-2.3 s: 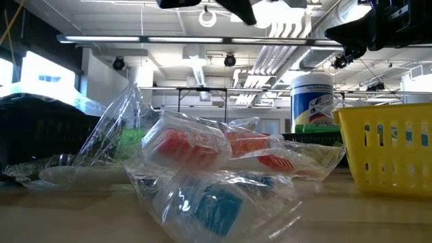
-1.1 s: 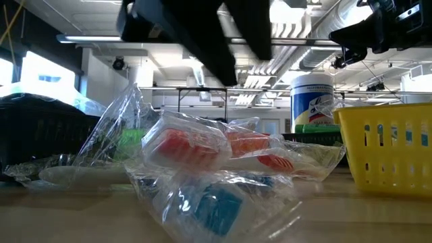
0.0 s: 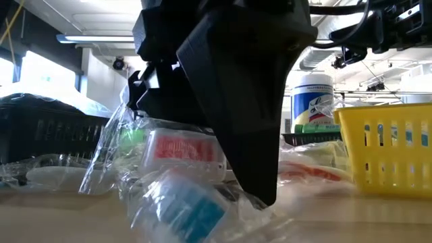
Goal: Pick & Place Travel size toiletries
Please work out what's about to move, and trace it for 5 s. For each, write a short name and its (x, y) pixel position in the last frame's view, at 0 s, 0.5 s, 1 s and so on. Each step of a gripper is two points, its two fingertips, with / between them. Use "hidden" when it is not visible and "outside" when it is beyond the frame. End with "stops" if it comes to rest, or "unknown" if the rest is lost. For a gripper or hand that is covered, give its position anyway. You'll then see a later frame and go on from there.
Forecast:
red toothbrush in clear wrapper: (226, 157) (221, 158) (216, 159) (209, 133) (201, 69) (192, 4) (241, 14) (290, 27) (292, 33) (257, 49) (226, 51)
teal toothbrush in clear wrapper: (192, 208) (182, 209) (172, 210) (161, 209) (152, 205) (142, 201) stops
white and blue wrapped toothbrush: (147, 175) (145, 176) (144, 177) (141, 177) (137, 176) (134, 175) stops
robot's left gripper: (225, 206)/(256, 210) (228, 208)/(241, 210) (228, 208)/(238, 210) (214, 155)/(220, 154) (167, 54)/(169, 53) (186, 24)/(188, 23) (241, 57)/(244, 56) (290, 42)/(293, 41) (315, 27)/(318, 25) (268, 70)/(269, 68) (237, 65)/(237, 64)

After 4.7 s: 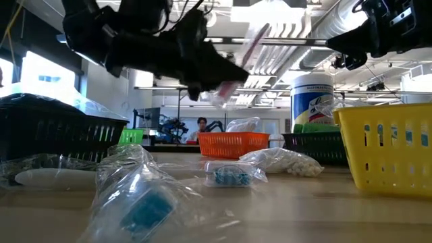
red toothbrush in clear wrapper: (242, 61) (226, 46) (226, 40) (227, 41) (228, 43) (228, 45) (228, 46) (227, 47) (227, 47) (231, 47) (244, 42)
robot's left gripper: (251, 77)/(251, 76) (237, 54)/(237, 53) (236, 54)/(237, 52) (236, 56)/(236, 54) (236, 57)/(236, 55) (235, 60)/(236, 59) (235, 62)/(235, 60) (235, 63)/(235, 62) (235, 64)/(235, 63) (234, 66)/(236, 57) (228, 56)/(229, 47)
robot's right gripper: (327, 45)/(327, 45) (319, 39)/(319, 39) (301, 32)/(301, 32) (286, 33)/(285, 33) (267, 36)/(266, 39) (244, 38)/(242, 52) (225, 36)/(226, 49) (226, 39)/(226, 45) (226, 42)/(226, 45) (226, 45)/(226, 47) (238, 42)/(238, 44)

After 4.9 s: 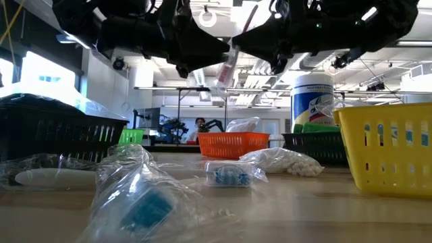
red toothbrush in clear wrapper: (237, 46) (278, 26) (336, 23) (361, 45) (386, 66) (381, 108) (377, 122) stops
robot's left gripper: (230, 57)/(231, 48) (224, 59)/(225, 50) (223, 62)/(224, 53) (223, 64)/(224, 55) (222, 65)/(223, 56) stops
robot's right gripper: (233, 42)/(233, 44) (270, 21)/(269, 25) (332, 19)/(329, 27) (385, 47)/(381, 55) (429, 80)/(422, 89) outside/(422, 98) (417, 29)/(394, 61) (368, 7)/(348, 32) (325, 30)/(313, 47) (305, 31)/(297, 44) (295, 23)/(290, 32)

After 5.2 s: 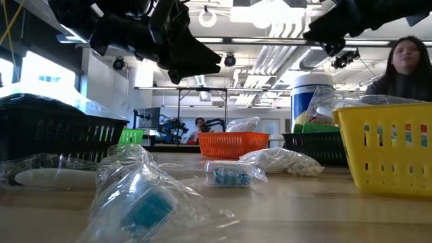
clear bag of cotton swabs: (281, 162) (281, 162) (281, 162) (281, 162) (281, 162) (284, 162) (291, 163) (290, 162) (281, 158) (255, 138) (235, 113)
robot's left gripper: (221, 69)/(222, 60) (215, 83)/(217, 74) (219, 75)/(220, 63) (212, 101)/(220, 87) (228, 129)/(237, 115) (237, 159)/(249, 148) (251, 171)/(263, 159) (256, 166)/(256, 166) (260, 144)/(260, 144) (240, 109)/(240, 109) (231, 84)/(231, 84)
robot's right gripper: (309, 29)/(304, 36) (318, 47)/(315, 52) (312, 49)/(310, 52) stops

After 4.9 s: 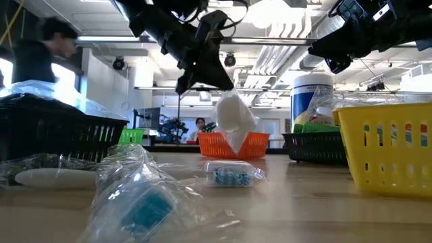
clear bag of cotton swabs: (235, 119) (238, 86) (234, 95) (227, 121) (225, 126) (227, 126) stops
robot's left gripper: (232, 89)/(232, 89) (233, 62)/(233, 62) (227, 71)/(227, 71) (219, 103)/(219, 103) (220, 108)/(220, 108) (223, 116)/(223, 116) (227, 104)/(233, 104) (220, 98)/(228, 95) (259, 81)/(262, 79) (253, 104)/(253, 103) (229, 105)/(229, 105)

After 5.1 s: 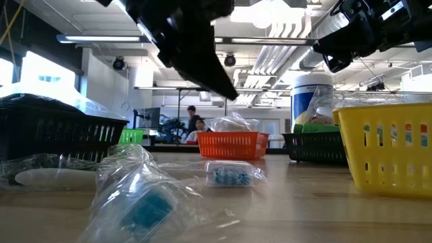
robot's left gripper: (236, 99)/(236, 99) (244, 90)/(244, 90) (201, 53)/(201, 53) (196, 56)/(196, 56) (199, 53)/(199, 53) (200, 52)/(200, 52) (202, 50)/(202, 50) (202, 96)/(202, 96) (185, 86)/(185, 86) (185, 67)/(185, 67) (172, 95)/(172, 95)
robot's right gripper: (318, 44)/(314, 48) (318, 44)/(314, 48) (317, 43)/(313, 46) (317, 40)/(313, 44) (322, 31)/(317, 36) (324, 41)/(319, 45) (324, 41)/(319, 45) (324, 41)/(319, 45) (324, 41)/(319, 45) (325, 46)/(321, 49) (325, 45)/(321, 49)

